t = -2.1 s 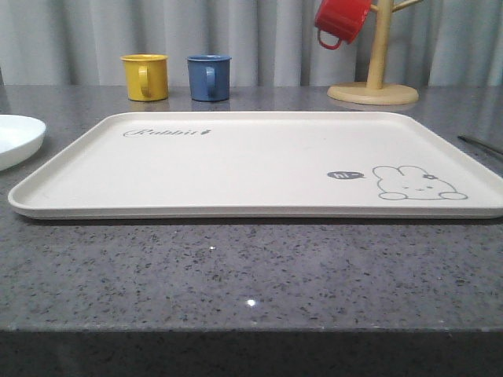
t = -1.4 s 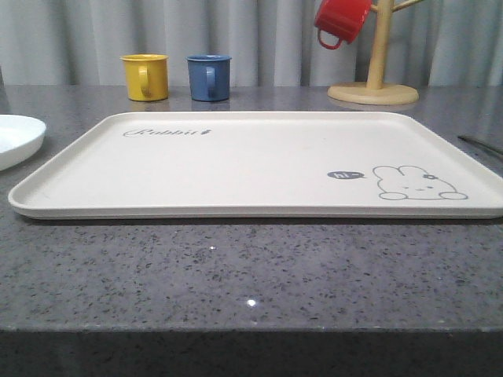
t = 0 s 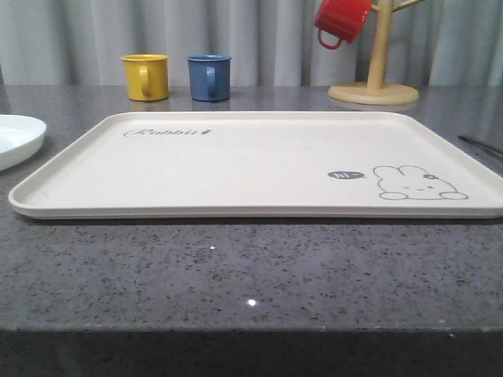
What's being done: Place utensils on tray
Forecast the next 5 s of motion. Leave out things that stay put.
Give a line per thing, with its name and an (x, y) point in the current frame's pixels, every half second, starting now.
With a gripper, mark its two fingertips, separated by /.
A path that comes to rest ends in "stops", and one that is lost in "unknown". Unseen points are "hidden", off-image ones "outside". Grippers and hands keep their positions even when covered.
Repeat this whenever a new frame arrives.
white plate: (16, 141) (16, 141) (16, 141) (35, 126) (83, 91) (131, 55) (168, 124) (174, 153) stops
left gripper: outside outside outside (34, 144)/(28, 130) (107, 100)/(96, 87) (181, 56)/(165, 44) (225, 135)/(202, 122) (251, 129)/(207, 111) (153, 69)/(129, 64) (19, 53)/(2, 50) outside

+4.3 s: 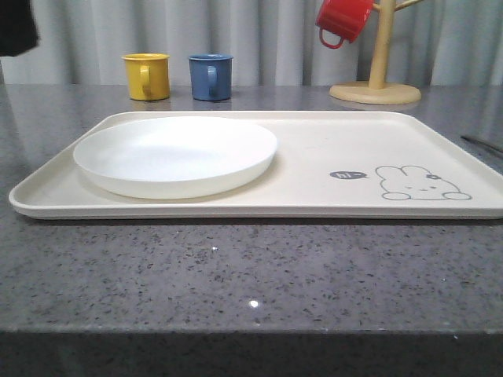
metal fork: (490, 148) (490, 148) (490, 148) (490, 148) (490, 148) (490, 148) (490, 148) (488, 149) (477, 118) (410, 94) (328, 140)
right gripper: outside outside outside outside outside outside outside (492, 164)/(501, 165) (481, 128)/(488, 131) (395, 96)/(407, 98) (313, 135)/(324, 136)

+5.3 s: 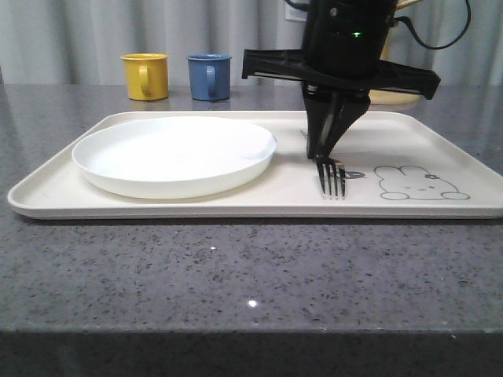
pair of metal chopsticks: hidden hidden hidden hidden hidden hidden hidden hidden (458, 75) (399, 142) (390, 155)
right gripper: (311, 158)/(323, 158) (319, 141)/(342, 142) (361, 75)/(391, 75) outside outside outside outside outside outside (390, 131)/(412, 133) (388, 114)/(417, 115)

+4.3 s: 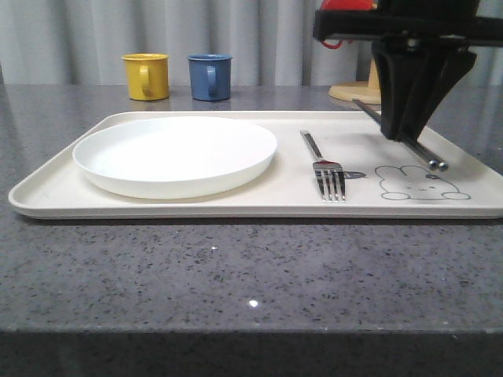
pair of metal chopsticks: (403, 137) (394, 149) (384, 162) (380, 167) stops
metal spoon: hidden hidden hidden hidden hidden hidden hidden hidden (475, 85) (459, 144) (445, 168)
right gripper: (391, 138)/(409, 141) (389, 121)/(415, 123) (387, 104)/(420, 104) outside outside outside outside outside (450, 76)/(463, 79) (428, 129)/(441, 129) (417, 156)/(430, 156)

